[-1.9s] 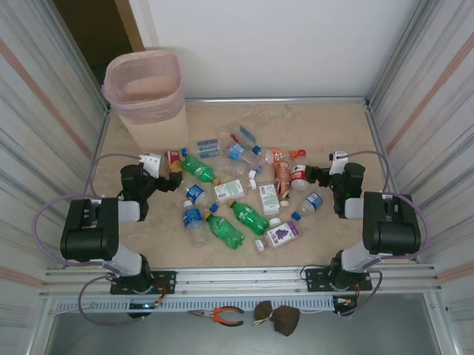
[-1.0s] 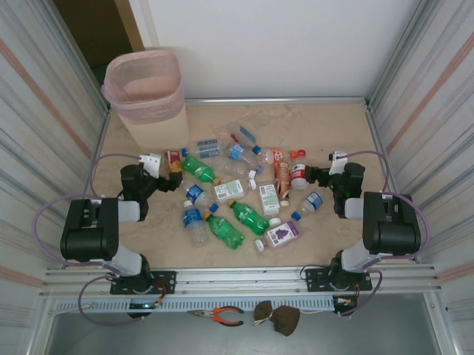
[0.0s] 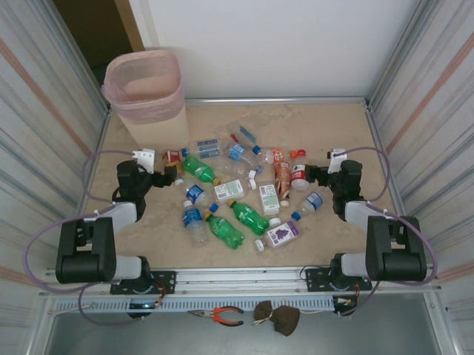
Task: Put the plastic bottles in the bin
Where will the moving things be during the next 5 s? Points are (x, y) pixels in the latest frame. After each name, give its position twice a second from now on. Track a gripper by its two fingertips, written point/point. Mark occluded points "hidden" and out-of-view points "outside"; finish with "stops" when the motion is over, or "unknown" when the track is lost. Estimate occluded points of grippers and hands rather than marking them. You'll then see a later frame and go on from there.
red and gold label bottle: (175, 165) (175, 165) (175, 165) (175, 165) (174, 165) (173, 166) (167, 159) (156, 138) (145, 93) (138, 73) (141, 85)
robot's left gripper: (149, 160)/(173, 165) (150, 161)/(174, 161) (168, 175)/(183, 170) (166, 171)/(181, 166) (168, 171)/(182, 166) (170, 175)/(182, 170) (163, 167)/(175, 163) (152, 146)/(165, 143) (138, 95)/(153, 94) (129, 73)/(145, 74) (130, 93)/(144, 93)
robot's right gripper: (310, 164)/(334, 163) (313, 158)/(337, 161) (314, 161)/(338, 165) (314, 163)/(339, 167) (316, 163)/(340, 168) (316, 163)/(341, 167) (316, 163)/(341, 167) (317, 160)/(342, 164) stops

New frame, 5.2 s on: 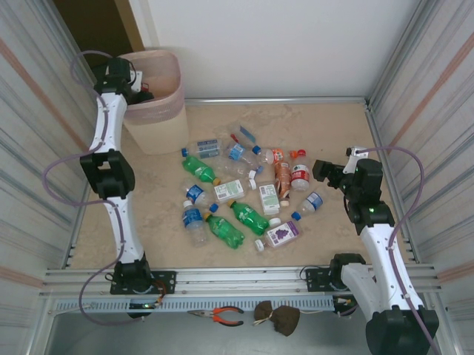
bin with pink liner: (148, 101) (147, 101) (146, 108) (145, 110) stops
robot's left gripper: (136, 104)/(149, 104) (142, 122)/(155, 121) (141, 128)/(155, 129) (137, 125)/(156, 125) (127, 100)/(148, 100) (144, 100)/(165, 101) (181, 167)/(200, 170) (181, 214)/(197, 212) (183, 227)/(202, 222) (185, 234)/(204, 228) (186, 233)/(202, 229)

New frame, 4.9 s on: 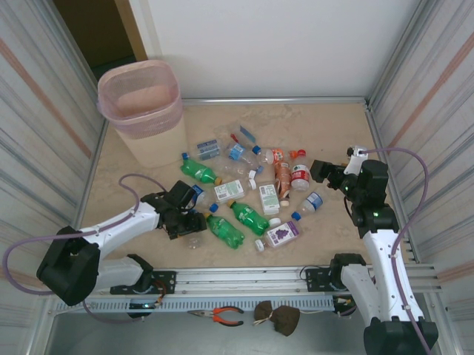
blue label bottle with white cap: (192, 226) (191, 222) (185, 179) (174, 134) (145, 85) (139, 78) hidden hidden hidden hidden hidden
robot's left gripper: (186, 233)/(203, 229) (185, 229)/(200, 225) (182, 192)/(198, 189) (171, 141)/(189, 141) (139, 91)/(159, 91) (127, 84)/(146, 82) (135, 109)/(151, 107) (144, 128)/(159, 126) (146, 135)/(164, 131) (144, 124)/(164, 119) (138, 99)/(159, 94)
robot's right gripper: (316, 161)/(340, 165) (316, 162)/(340, 165) (317, 163)/(341, 167) (320, 158)/(345, 163) (320, 155)/(345, 159) (320, 156)/(346, 160) (320, 156)/(346, 161) (319, 157)/(345, 162) (319, 158)/(345, 163) (319, 160)/(345, 166) (319, 167)/(344, 177)

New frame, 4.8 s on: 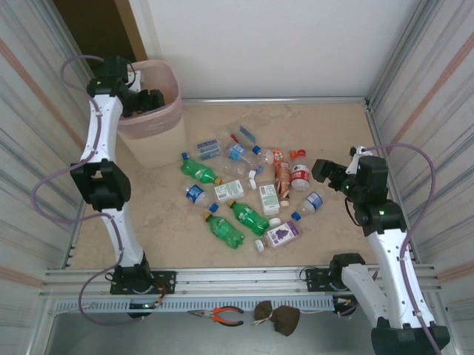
blue label bottle with blue cap: (310, 204) (310, 204) (309, 203) (308, 202) (308, 202) (309, 200) (313, 196) (315, 193) stops
robot's left gripper: (141, 109)/(161, 105) (138, 97)/(159, 93) (146, 116)/(165, 114) (150, 133)/(168, 133) (150, 137)/(168, 137) (150, 139)/(168, 139) (152, 141)/(169, 140) (158, 141)/(174, 140) stops
robot's right gripper: (319, 163)/(344, 171) (319, 176)/(343, 190) (311, 194)/(327, 208) (294, 204)/(307, 217) (291, 209)/(301, 220) (295, 209)/(301, 217) (301, 210)/(306, 217) (309, 201)/(323, 211) (305, 209)/(318, 216) (306, 208)/(317, 213) (308, 209)/(315, 212)

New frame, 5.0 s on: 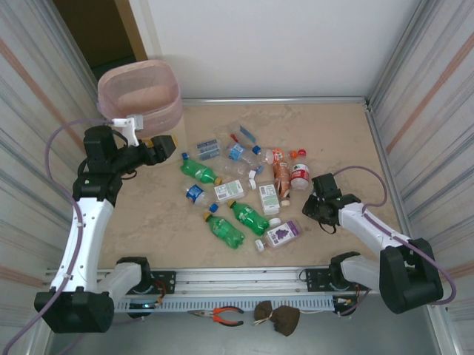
blue label bottle with blue cap: (317, 195) (322, 177) (308, 165) (280, 158) (253, 151) (250, 154) (251, 154) (242, 129) (200, 93) (159, 77) (154, 86)
robot's left gripper: (160, 141)/(176, 140) (166, 141)/(181, 140) (198, 126)/(211, 136) (244, 124)/(249, 155) (267, 137)/(262, 166) (261, 140)/(255, 169) (260, 144)/(256, 164) (252, 126)/(254, 145) (192, 67)/(204, 74) (147, 73)/(159, 71) (153, 101)/(167, 97)
robot's right gripper: (308, 209)/(315, 212) (313, 202)/(320, 205) (304, 170)/(310, 169) (272, 165)/(275, 157) (258, 182)/(258, 172) (258, 183)/(258, 173) (258, 185)/(259, 173) (275, 193)/(282, 166) (276, 185)/(288, 161) (273, 183)/(285, 161) (271, 181)/(283, 160)

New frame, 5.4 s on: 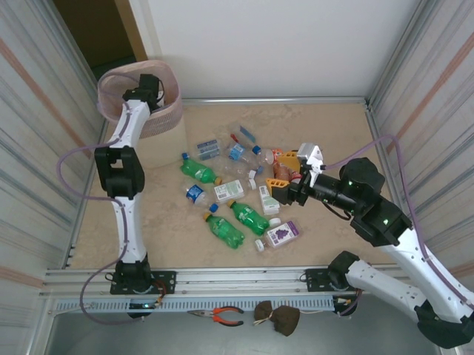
red label bottle with red cap: (300, 172) (300, 172) (300, 172) (300, 172) (300, 172) (300, 172) (304, 170) (301, 155) (296, 137) (284, 142) (272, 148)
robot's left gripper: (160, 126)/(176, 123) (159, 132)/(178, 127) (153, 113)/(174, 108) (144, 94)/(167, 90) (155, 117)/(174, 115) (158, 138)/(175, 136) (160, 141)/(175, 139) (163, 134)/(177, 133) (194, 120)/(205, 131) (244, 120)/(248, 149) (277, 135)/(276, 167)
robot's right gripper: (267, 179)/(278, 159) (264, 173)/(278, 156) (277, 156)/(296, 147) (293, 150)/(311, 152) (297, 165)/(315, 172) (292, 175)/(310, 182) (294, 182)/(308, 188) (299, 175)/(312, 180) (284, 159)/(297, 154) (265, 170)/(272, 155) (261, 174)/(268, 156)

